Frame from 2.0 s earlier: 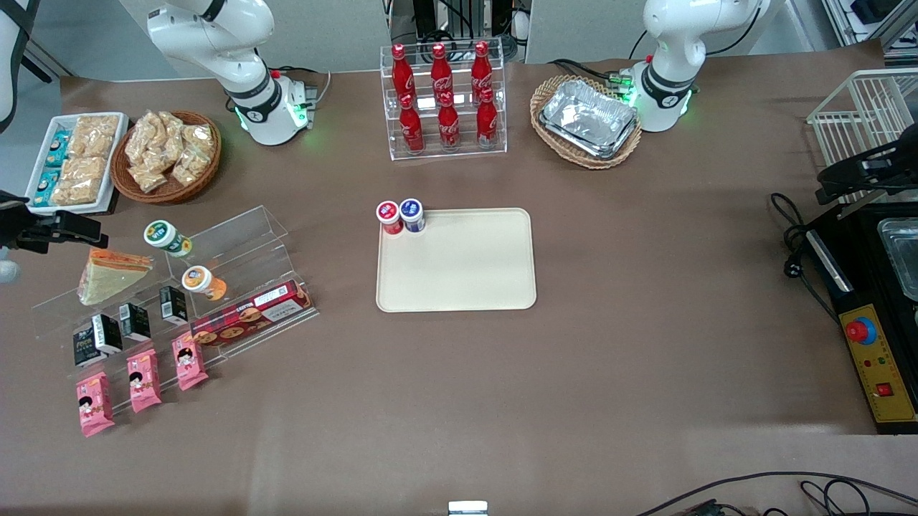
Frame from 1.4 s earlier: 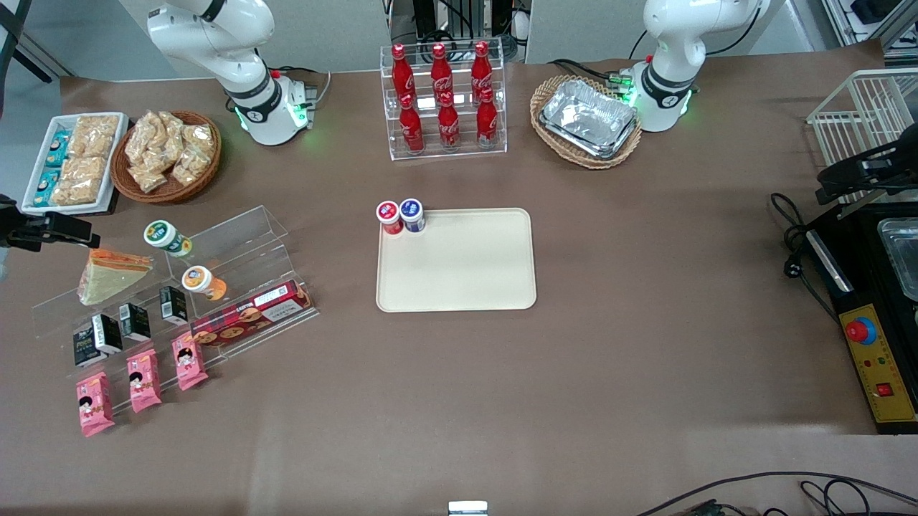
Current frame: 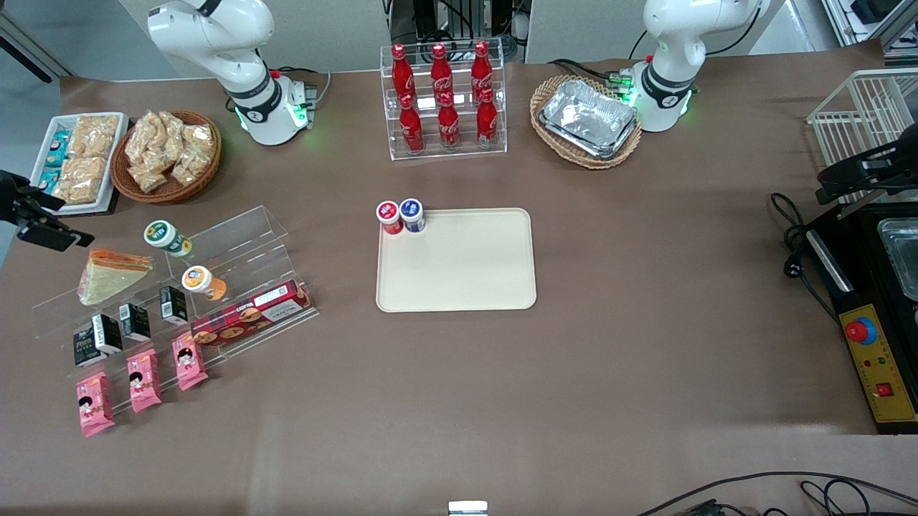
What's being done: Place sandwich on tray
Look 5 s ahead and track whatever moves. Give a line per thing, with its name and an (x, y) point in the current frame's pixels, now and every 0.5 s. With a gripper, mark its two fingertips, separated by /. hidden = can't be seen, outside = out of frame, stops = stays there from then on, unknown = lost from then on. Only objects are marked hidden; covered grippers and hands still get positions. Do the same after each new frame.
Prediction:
wrapped triangular sandwich: (112, 274) (112, 274) (112, 274) (112, 274) (112, 274) (107, 276) (88, 278) (110, 271) (194, 263) (278, 255) (337, 247)
gripper: (65, 209)/(90, 242) (27, 215)/(43, 252) (57, 243)/(66, 278) (78, 250)/(88, 284) (97, 252)/(108, 284) (104, 266)/(109, 278) (72, 264)/(79, 275) (93, 261)/(104, 271) (201, 249)/(217, 253) (260, 233)/(278, 227) (312, 228)/(326, 215)

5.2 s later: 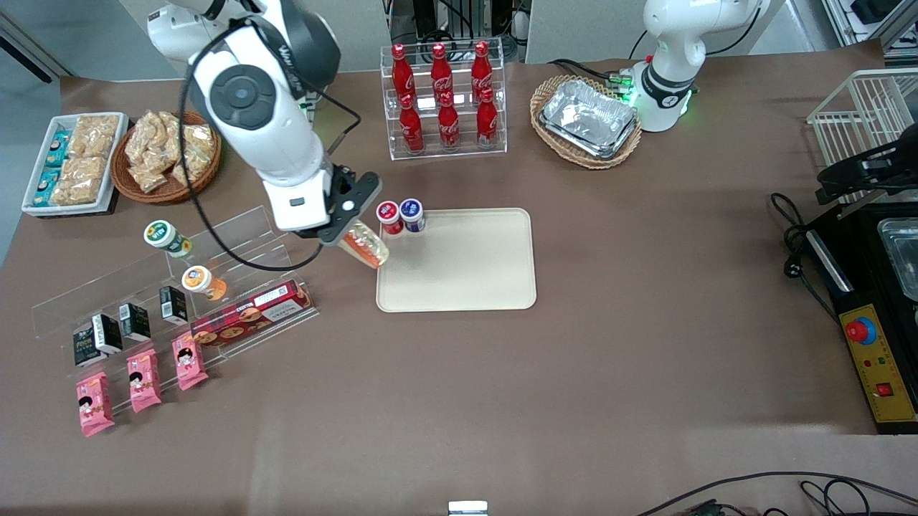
wrapped triangular sandwich: (363, 244) (425, 225) (447, 241) (454, 257) (456, 271) (457, 279) stops
gripper: (335, 228)/(346, 214) (405, 212)/(411, 197) (434, 235)/(438, 221) (445, 259)/(447, 246) (444, 272)/(446, 259) (445, 282)/(447, 268) (445, 286)/(448, 264) (444, 296)/(451, 260) (361, 293)/(387, 253) (207, 291)/(255, 259) (84, 263)/(142, 248)

